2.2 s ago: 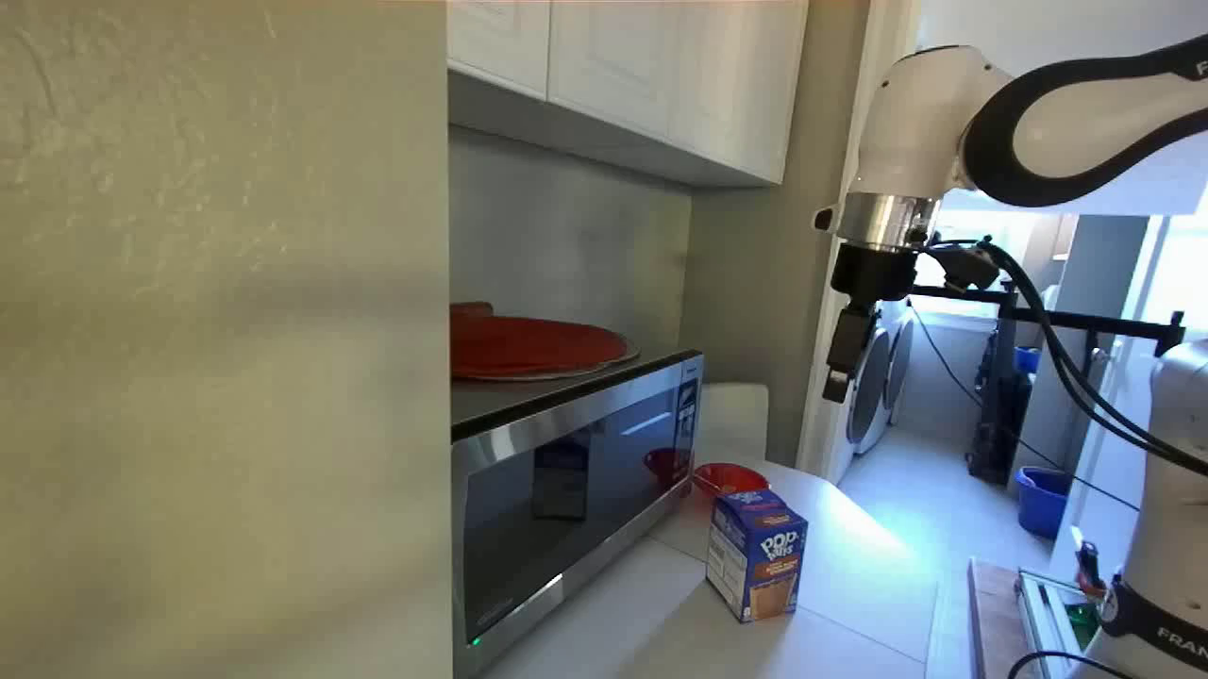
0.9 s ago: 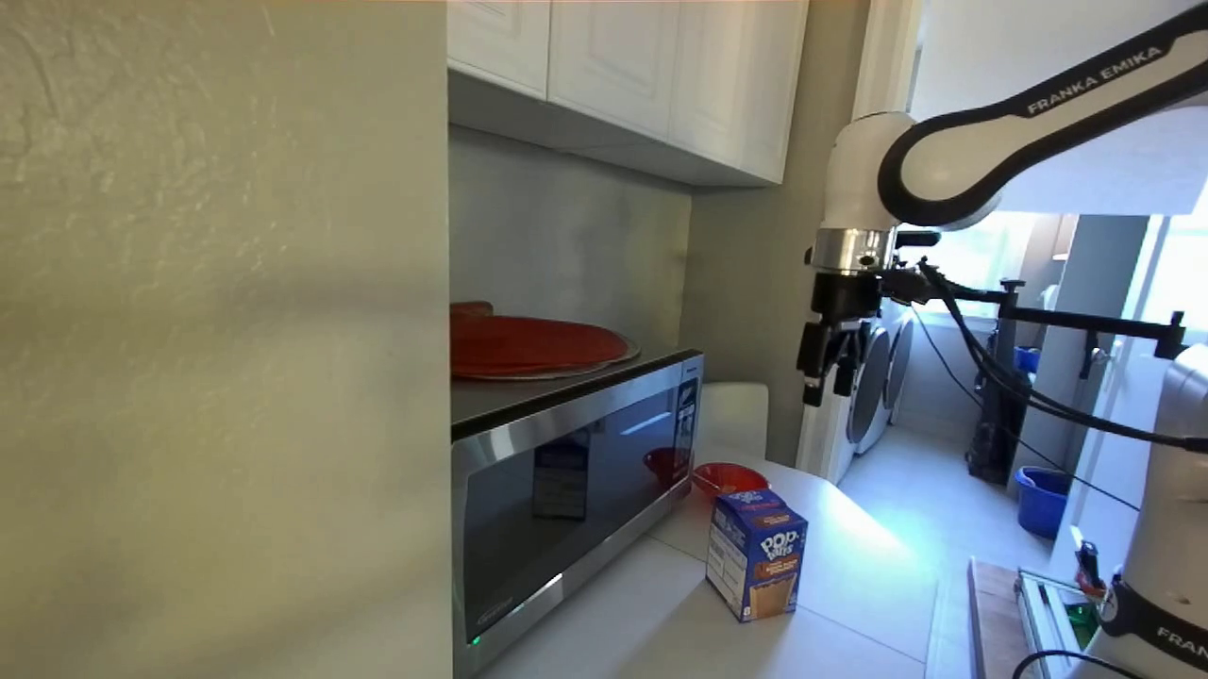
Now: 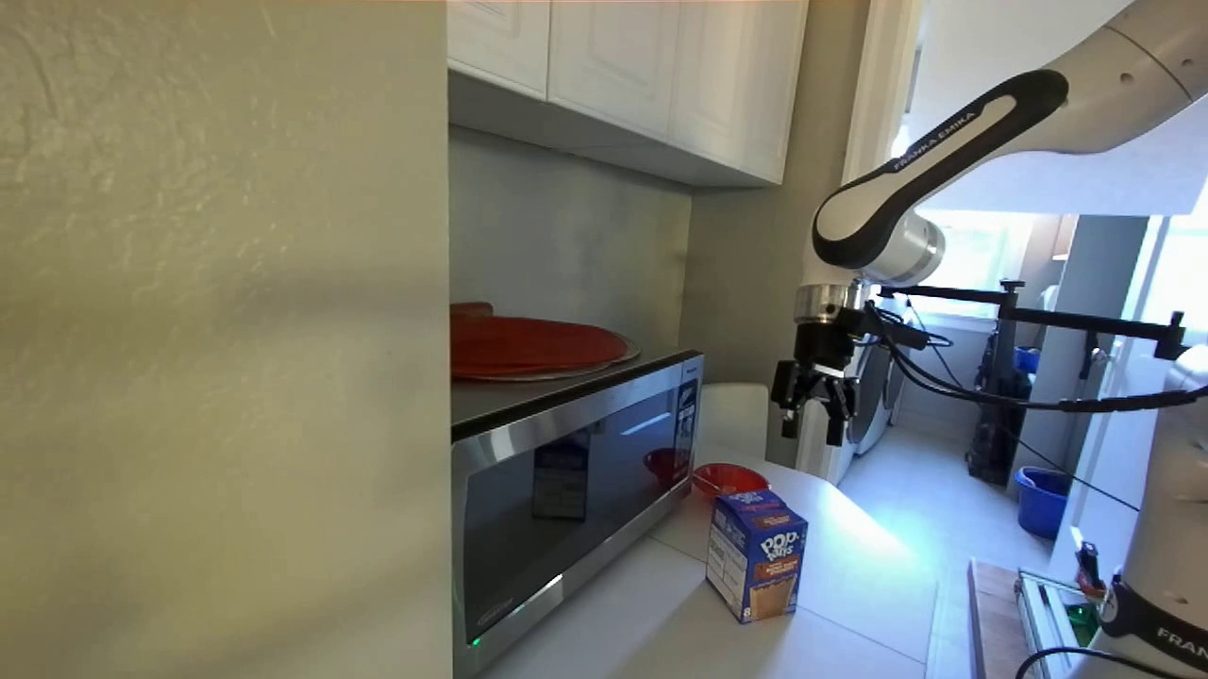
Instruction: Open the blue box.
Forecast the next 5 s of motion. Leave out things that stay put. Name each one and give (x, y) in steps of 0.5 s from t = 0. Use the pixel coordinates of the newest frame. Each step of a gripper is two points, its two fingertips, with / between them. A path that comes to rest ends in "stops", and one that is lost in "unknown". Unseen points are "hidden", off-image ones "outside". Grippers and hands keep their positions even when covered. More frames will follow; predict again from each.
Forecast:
gripper: (833, 444)/(791, 438) (815, 441)/(772, 427) (818, 454)/(775, 421) (820, 456)/(777, 420) (820, 456)/(777, 420) (832, 470)/(788, 429) (822, 484)/(782, 439) (831, 517)/(800, 469) (820, 525)/(799, 475) (775, 507)/(761, 460) (775, 513)/(758, 471)

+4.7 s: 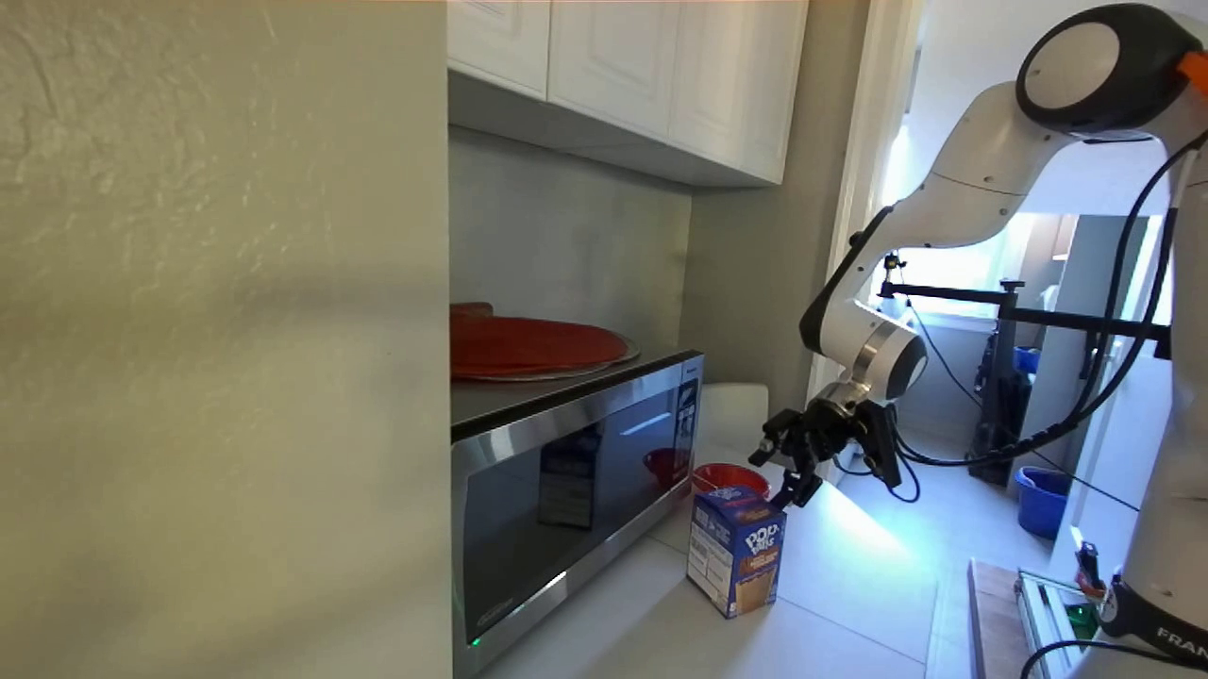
gripper: (774, 511)/(758, 468) (774, 514)/(757, 471) (769, 508)/(753, 466) (760, 497)/(749, 468) (755, 488)/(753, 482) (760, 491)/(758, 485) (770, 505)/(761, 485) stops

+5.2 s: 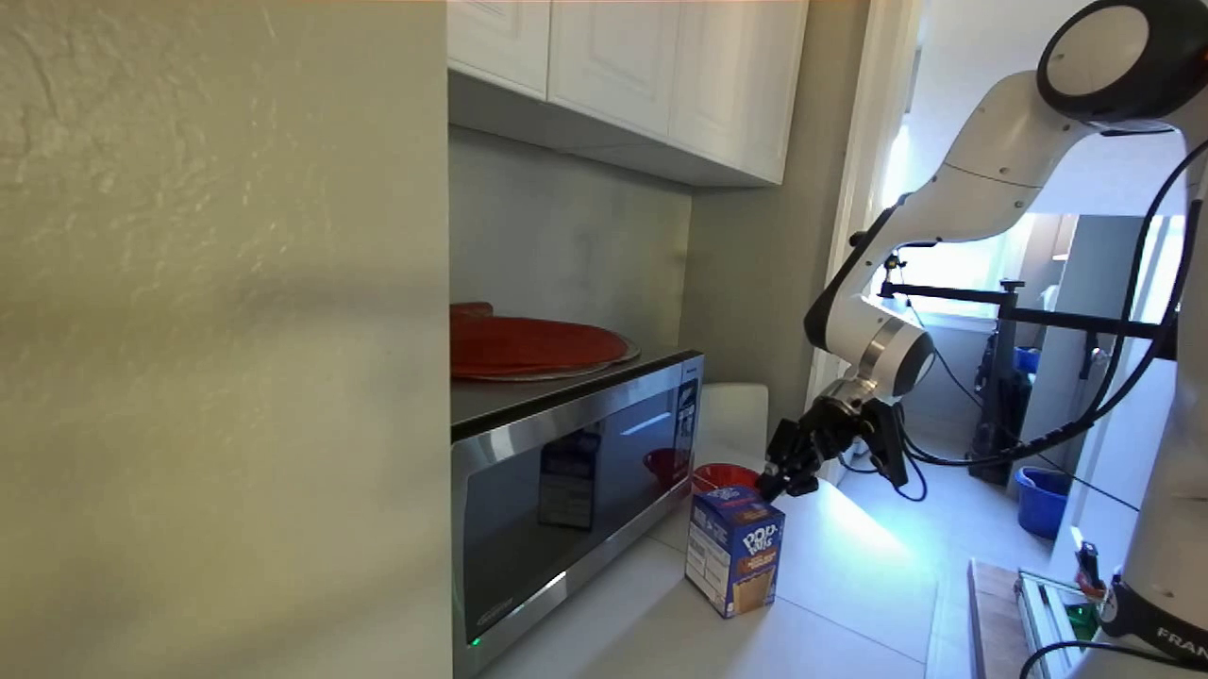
blue Pop-Tarts box: (734, 551) (729, 551) (724, 549) (721, 548) (718, 545) (715, 542) stops
gripper: (767, 502)/(763, 491) (759, 498)/(755, 487) (751, 490)/(749, 485) (746, 489)/(745, 485) (737, 481)/(737, 480) (728, 466)/(728, 464) (739, 475)/(731, 450) (767, 478)/(750, 438) (827, 456)/(811, 423) (865, 421)/(873, 388) (848, 368)/(871, 340)

